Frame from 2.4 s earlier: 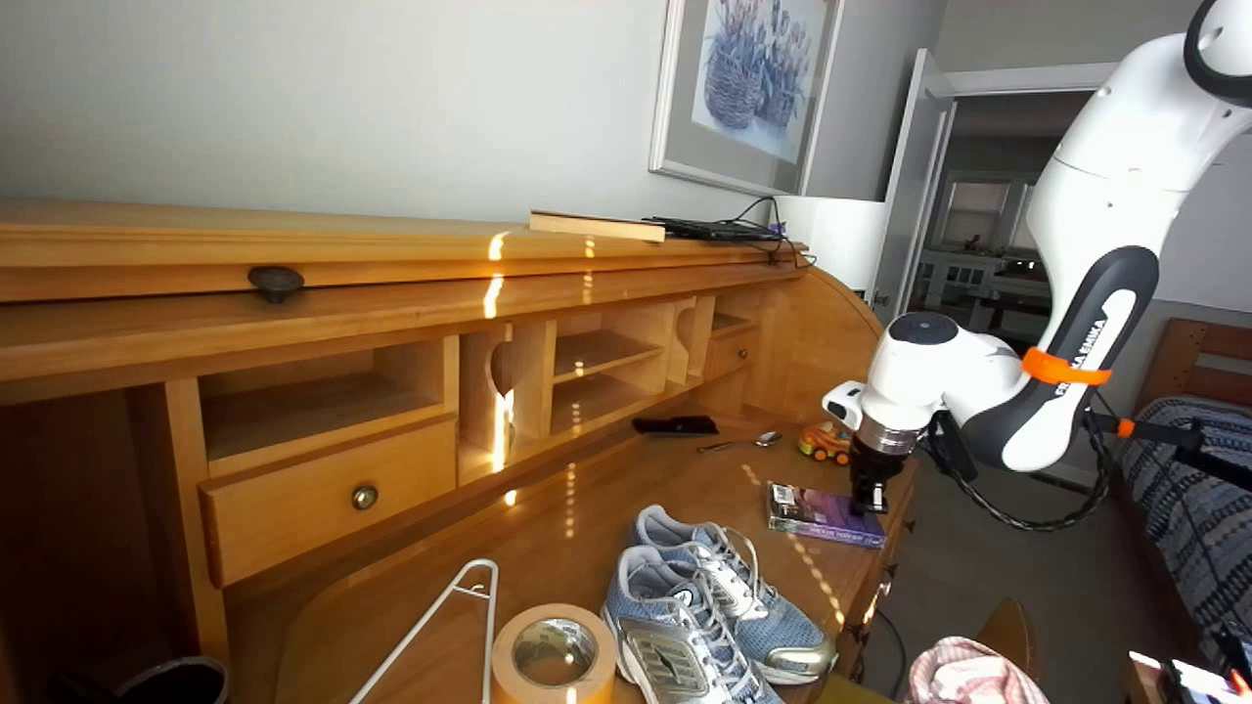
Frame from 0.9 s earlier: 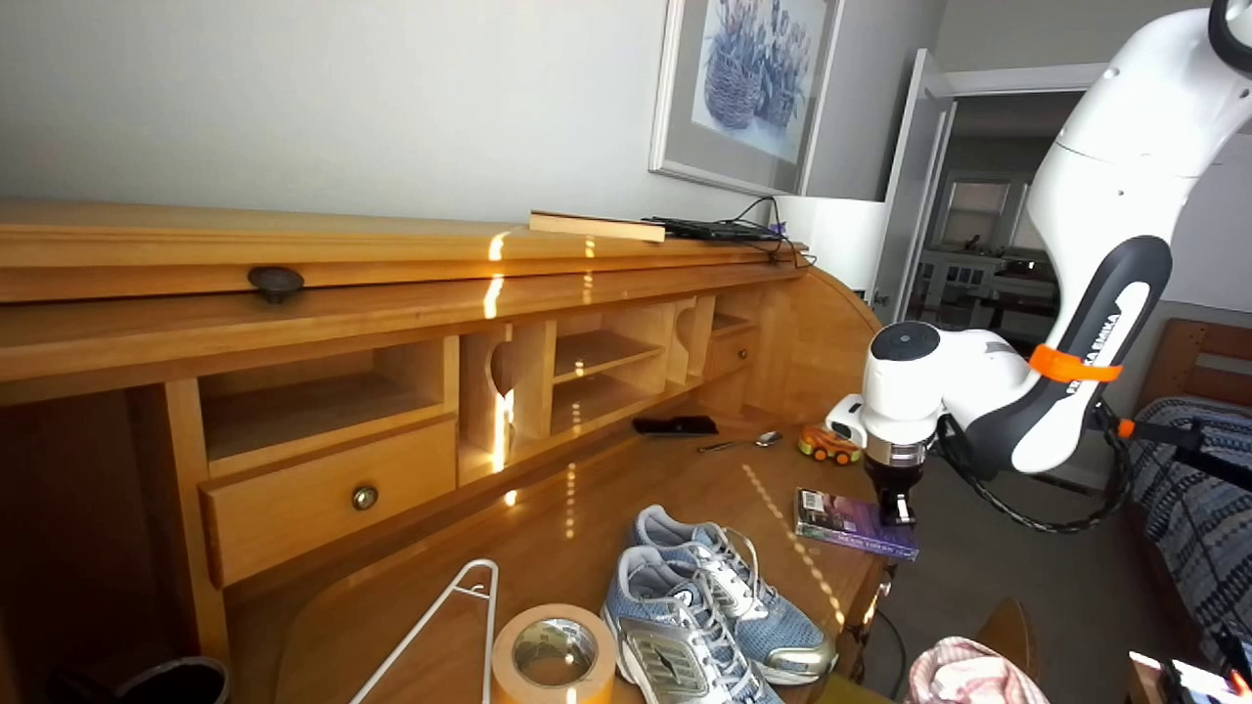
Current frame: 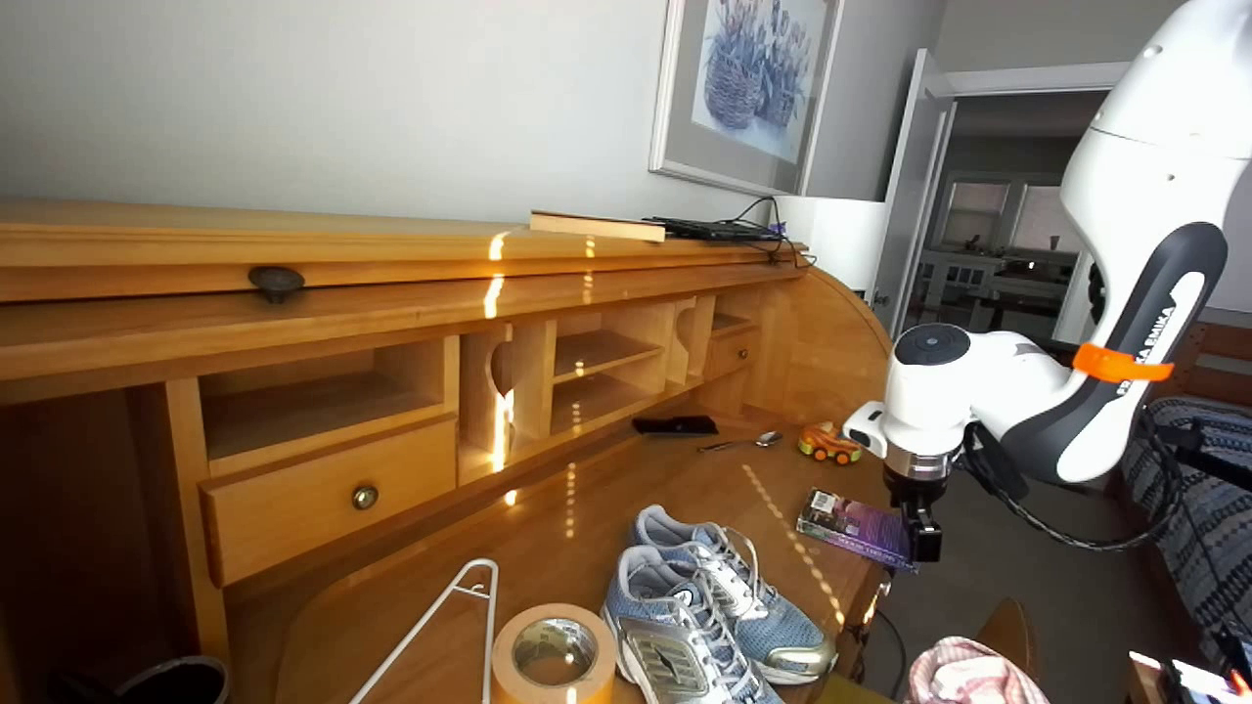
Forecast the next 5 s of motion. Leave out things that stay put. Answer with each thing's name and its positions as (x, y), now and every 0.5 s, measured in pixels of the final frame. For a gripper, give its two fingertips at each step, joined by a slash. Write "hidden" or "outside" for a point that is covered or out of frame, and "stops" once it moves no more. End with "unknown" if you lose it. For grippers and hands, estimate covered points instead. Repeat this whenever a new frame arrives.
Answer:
gripper: (897, 506)/(916, 557) (909, 515)/(920, 569) (904, 519)/(908, 577) (903, 516)/(905, 575) (899, 522)/(899, 582) (888, 517)/(888, 578) (889, 511)/(890, 571) (892, 501)/(894, 560) (891, 505)/(895, 563) (886, 510)/(888, 554) (886, 513)/(888, 535)

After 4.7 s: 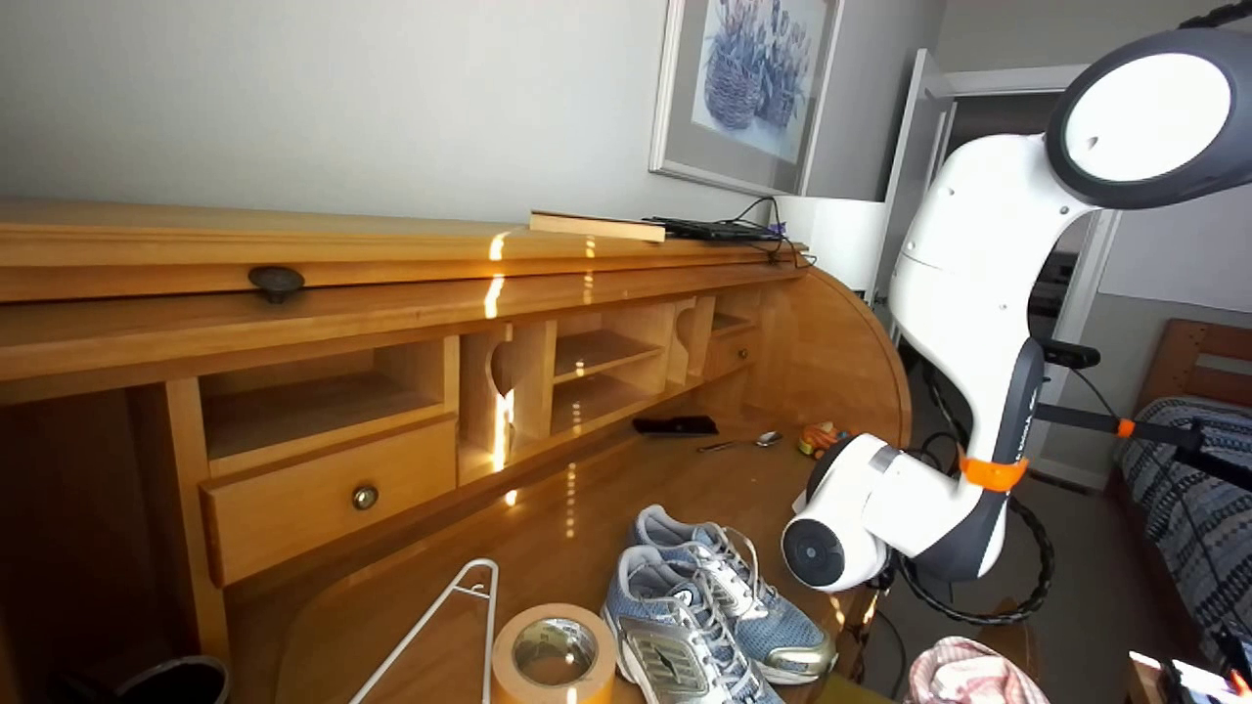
purple paperback book: hidden hidden (851, 526) (846, 521) (827, 494) (803, 454) (782, 404) (771, 367) (771, 317) (758, 276) (747, 250)
gripper: (886, 514)/(888, 547) (886, 513)/(887, 534) (882, 515)/(884, 536) (874, 504)/(877, 526) (855, 477)/(857, 499) (835, 436)/(835, 458) (815, 392)/(813, 414) (810, 359)/(807, 382) (812, 311)/(806, 335) (800, 274)/(793, 298) (790, 254)/(782, 277)

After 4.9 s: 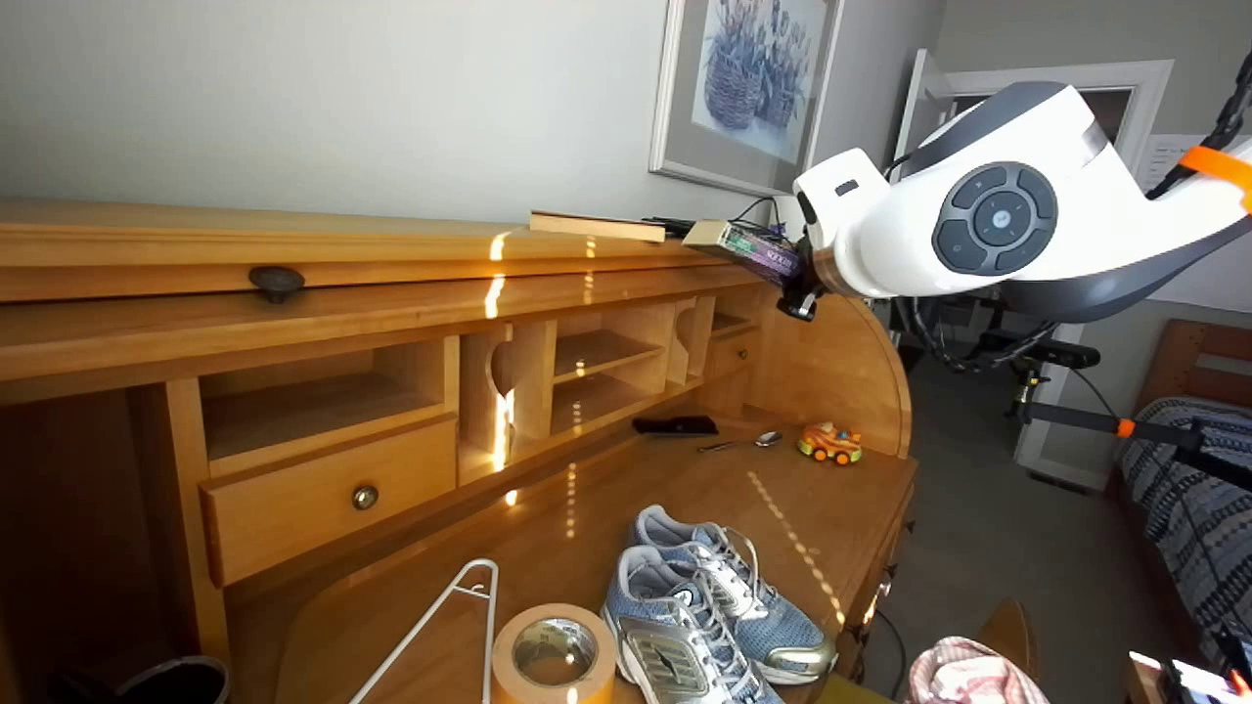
purple paperback book: (747, 250) (747, 250) (734, 227) (715, 194) (697, 169) (680, 164) (658, 170) (637, 170) (618, 170) (603, 170) (592, 166)
gripper: (790, 253)/(782, 276) (790, 255)/(782, 278) (779, 231)/(770, 255) (759, 196)/(751, 220) (739, 171)/(732, 195) (722, 161)/(716, 184) (691, 176)/(687, 198) (669, 172)/(666, 193) (653, 180)/(650, 200) (633, 180)/(630, 200) (624, 179)/(620, 198)

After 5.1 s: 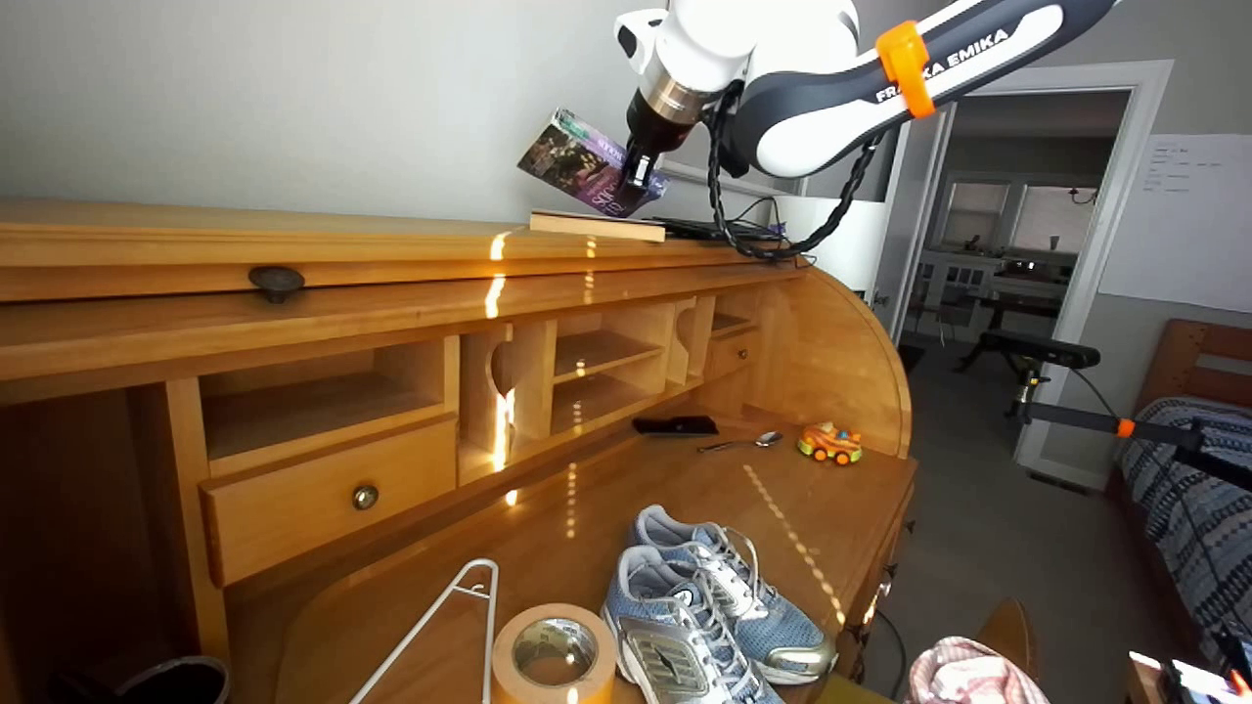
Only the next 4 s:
purple paperback book: (589, 164) (585, 164) (582, 176) (579, 191) (578, 192) (581, 205) stops
gripper: (622, 178)/(618, 197) (619, 180)/(616, 197) (622, 164)/(614, 202) (623, 154)/(612, 202) (621, 148)/(610, 197) (649, 148)/(639, 197) (657, 134)/(644, 184) (714, 148)/(685, 189) (754, 182)/(715, 211)

